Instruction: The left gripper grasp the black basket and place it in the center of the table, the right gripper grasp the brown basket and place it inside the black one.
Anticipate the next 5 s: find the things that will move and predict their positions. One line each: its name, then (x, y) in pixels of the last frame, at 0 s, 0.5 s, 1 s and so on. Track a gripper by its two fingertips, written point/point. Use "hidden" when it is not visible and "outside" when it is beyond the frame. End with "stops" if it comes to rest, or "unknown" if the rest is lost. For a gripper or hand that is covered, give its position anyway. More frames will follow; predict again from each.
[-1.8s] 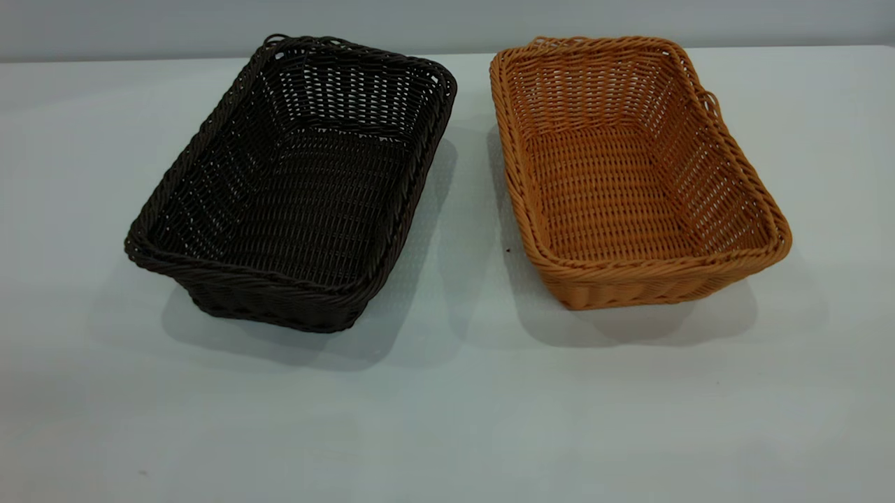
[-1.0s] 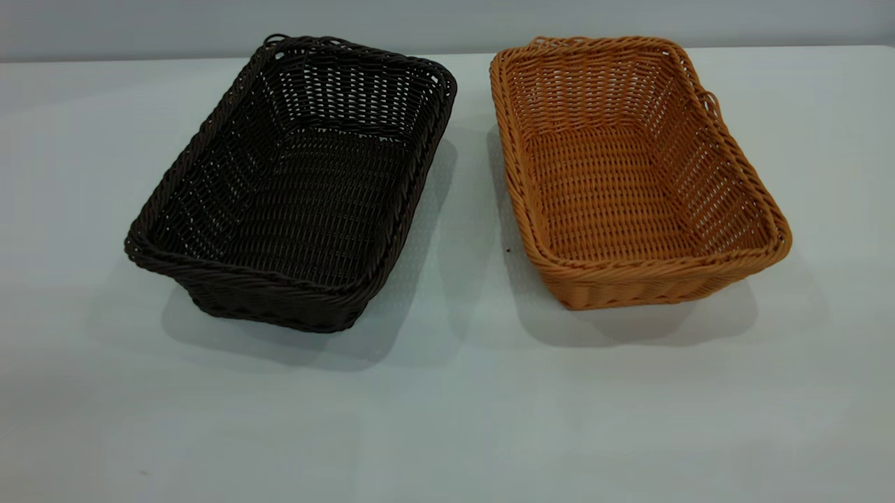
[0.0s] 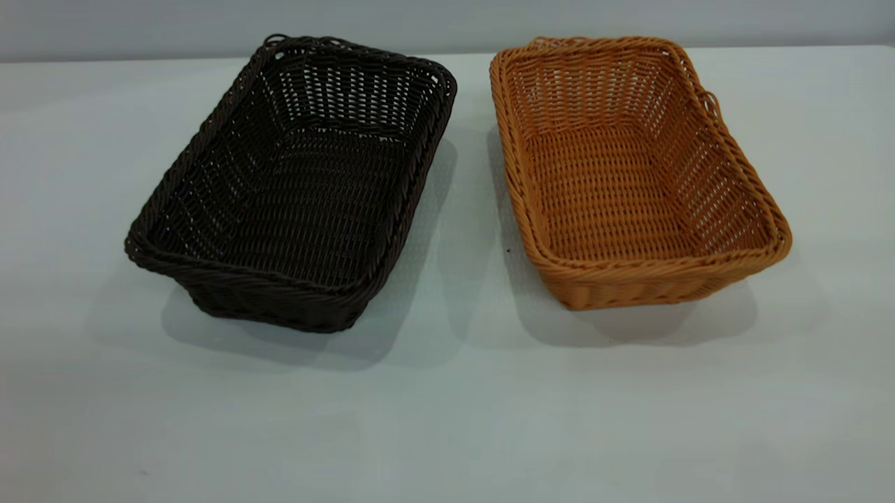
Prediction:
black wicker basket: (295, 184) (295, 184) (295, 184) (295, 184) (295, 184) (295, 184) (301, 184) (308, 187) (317, 218) (373, 251) (388, 254)
brown wicker basket: (631, 173) (631, 173) (631, 173) (631, 173) (631, 173) (631, 173) (629, 173) (622, 163) (674, 35) (633, 15) (625, 10)
robot's left gripper: outside outside outside outside outside (86, 72)/(149, 66) (214, 159)/(263, 159) (239, 179)/(245, 180) (265, 175)/(269, 179) (396, 185)/(395, 192) (407, 182)/(406, 190)
robot's right gripper: outside outside (659, 185)/(712, 260) (584, 208)/(616, 283) (601, 254)/(630, 314) (608, 272)/(636, 328) (608, 271)/(635, 327) (624, 290)/(630, 302) (714, 125)/(718, 134) (691, 36)/(696, 45) (689, 31)/(695, 41)

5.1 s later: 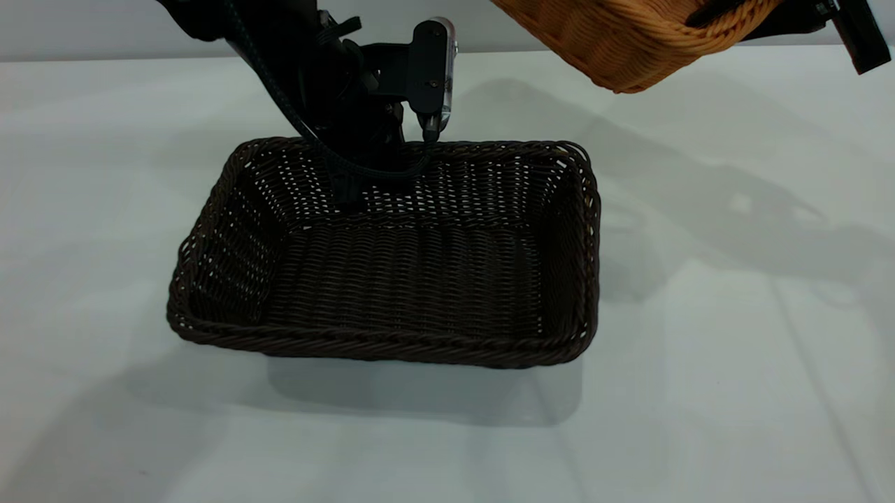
black wicker basket: (389, 253) (393, 250) (393, 250) (393, 250) (395, 251) (402, 253) (409, 256) stops
brown wicker basket: (625, 10) (708, 4) (650, 26) (418, 104) (385, 182) (397, 195) (409, 208) (415, 215) stops
robot's left gripper: (409, 178)/(408, 190) (420, 109)/(419, 146) outside outside outside outside outside outside outside outside outside
robot's right gripper: (690, 29)/(695, 39) outside/(773, 10) (754, 31)/(759, 41) (580, 169)/(589, 175) (554, 228)/(564, 232) (548, 234)/(564, 239) (523, 225)/(591, 241) (591, 181)/(651, 178) outside outside outside

